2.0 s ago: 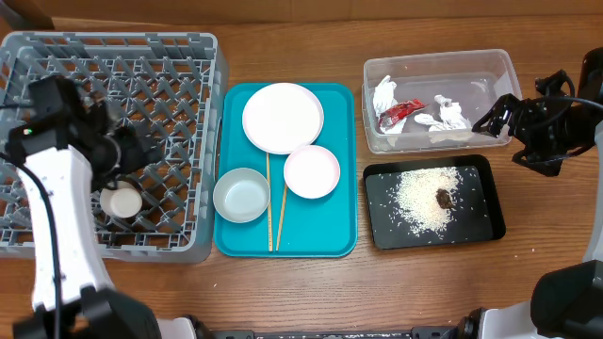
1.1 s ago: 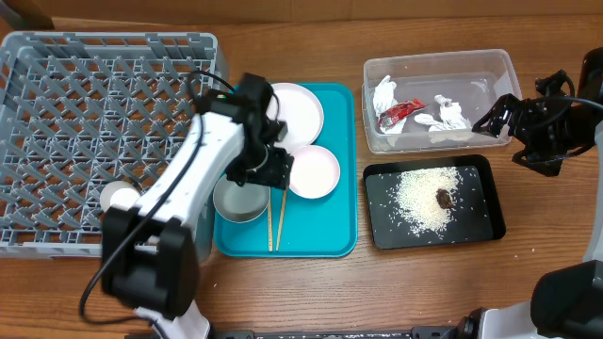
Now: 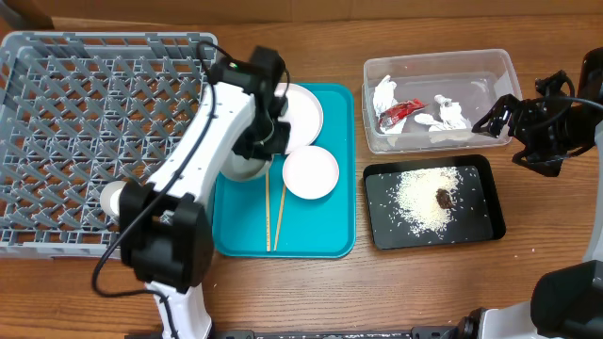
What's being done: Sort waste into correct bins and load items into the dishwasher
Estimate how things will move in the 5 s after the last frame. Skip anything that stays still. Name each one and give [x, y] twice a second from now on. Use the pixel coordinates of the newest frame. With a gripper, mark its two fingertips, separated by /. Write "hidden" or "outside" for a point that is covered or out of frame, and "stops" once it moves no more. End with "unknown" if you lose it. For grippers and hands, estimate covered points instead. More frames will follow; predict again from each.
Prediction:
grey bowl: [245, 156] [218, 135] [191, 118] [164, 103] [154, 112] [152, 128] stops
pink bowl: [311, 172] [311, 172] [311, 172] [311, 172] [311, 172] [311, 172] [311, 172] [311, 172] [311, 171] [312, 167] [268, 92]
robot's left gripper: [270, 160]/[270, 160] [217, 108]/[217, 108] [173, 92]/[173, 92] [170, 103]/[170, 103] [153, 121]/[161, 112] [129, 144]/[150, 121] [127, 115]/[163, 97] [275, 117]/[317, 129] [324, 174]/[350, 188] [333, 184]/[333, 184] [278, 82]/[278, 82]

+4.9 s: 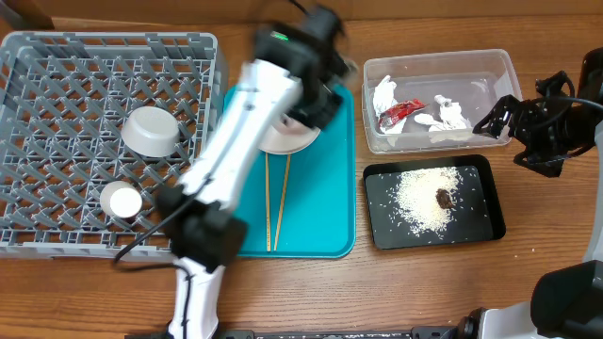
pink bowl: [298, 107] [187, 51] [164, 46] [166, 60] [165, 70] [161, 79] [160, 82] [160, 82] hidden [160, 82] [160, 82]
robot's left gripper: [317, 117]/[317, 117] [206, 54]/[206, 54] [172, 48]/[172, 48] [177, 62]/[177, 62] [154, 84]/[162, 74] [123, 102]/[130, 83] [116, 84]/[136, 64] [166, 98]/[211, 82] [209, 121]/[259, 110] [202, 169]/[253, 156] [233, 188]/[278, 183]

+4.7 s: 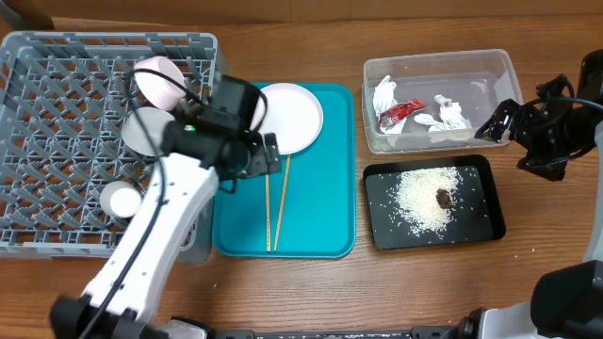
wooden chopstick: [268, 202] [268, 202] [268, 202] [261, 209] [256, 212] [244, 182] [187, 137] hidden hidden hidden [191, 152]
robot's left gripper: [222, 172]/[270, 162] [239, 191]/[282, 189] [254, 199]/[275, 198] [263, 201]/[264, 201] [256, 215]/[257, 215] [248, 177]/[248, 177] [183, 126]/[183, 126] [186, 140]/[195, 140] [197, 143]/[211, 143] [276, 156]/[300, 157] [278, 189]/[305, 188]

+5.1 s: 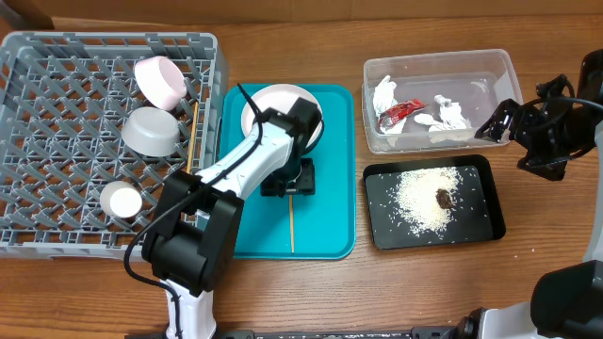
wooden chopstick: [290, 203] [288, 203] [286, 203] [278, 199] [250, 167] [205, 141] [189, 142] [192, 151] stops
robot's left gripper: [277, 194]/[304, 193] [282, 197]/[291, 196] [284, 199]/[284, 199] [284, 205]/[284, 205] [271, 180]/[271, 180] [192, 118]/[192, 118] [182, 124]/[188, 124] [193, 122]/[214, 121] [277, 115]/[306, 125] [288, 134]/[320, 150] [285, 147]/[317, 165]

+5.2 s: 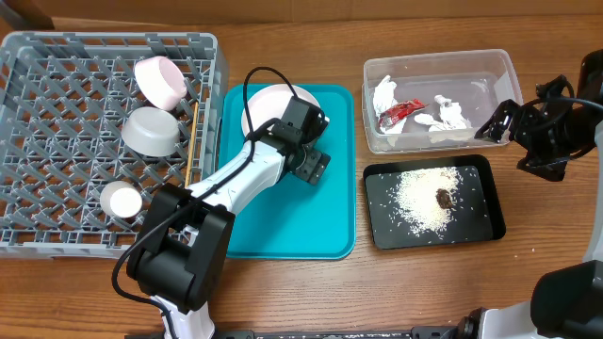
pale pink plate: [282, 120] [275, 131] [260, 141] [257, 132] [238, 100] [221, 85] [210, 91] [203, 102] [200, 106] stops
robot's left gripper: [284, 147]/[317, 166] [287, 164]/[306, 175] [295, 165]/[295, 165] [297, 137]/[297, 137] [277, 88]/[277, 88] [233, 73]/[233, 73] [224, 82]/[224, 82] [198, 102]/[218, 92] [168, 101]/[206, 88] [139, 147]/[187, 126] [152, 151]/[205, 139]
robot's right gripper: [476, 139]/[517, 165] [476, 139]/[517, 165] [476, 139]/[517, 165] [476, 139]/[517, 165] [476, 139]/[517, 165] [476, 139]/[517, 165] [475, 140]/[517, 166] [475, 139]/[517, 165] [476, 131]/[517, 156] [403, 103]/[449, 107] [402, 108]/[449, 111]

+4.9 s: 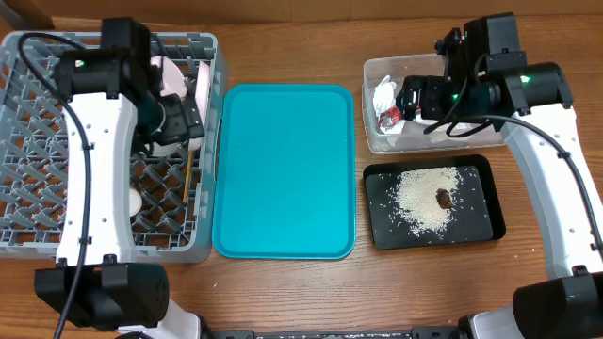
robot's left gripper: [146, 150]/[198, 136] [169, 150]/[223, 144] [156, 199]/[212, 190] [148, 212]/[205, 204] stops
robot's right gripper: [399, 105]/[446, 107] [422, 114]/[469, 122] [441, 155]/[490, 161] [448, 173]/[499, 179] [439, 174]/[488, 181] [441, 175]/[493, 179] [448, 171]/[503, 169] [436, 186]/[488, 176] [423, 198]/[473, 186] stops

